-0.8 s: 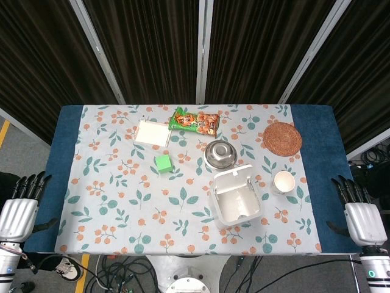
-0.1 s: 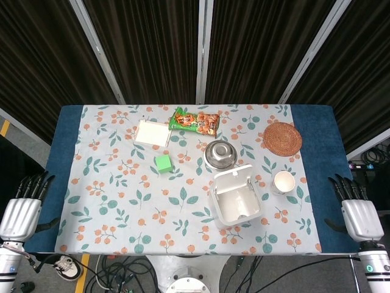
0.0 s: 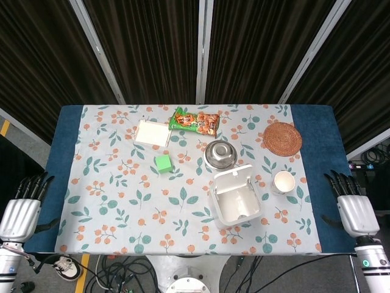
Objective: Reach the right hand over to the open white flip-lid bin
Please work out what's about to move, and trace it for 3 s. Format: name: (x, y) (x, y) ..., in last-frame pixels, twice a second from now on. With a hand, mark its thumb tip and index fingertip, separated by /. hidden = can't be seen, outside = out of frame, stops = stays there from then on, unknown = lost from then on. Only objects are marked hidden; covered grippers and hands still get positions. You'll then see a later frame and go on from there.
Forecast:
white paper cup: (283, 183) (283, 183) (283, 183) (283, 184) (281, 187) (272, 193) (244, 205)
right robot hand: (322, 216)/(325, 175) (296, 202)/(289, 164) (278, 197)/(269, 164) (279, 193)/(271, 169) (277, 197)/(268, 175) (268, 203)/(257, 181) (243, 215)/(224, 188)

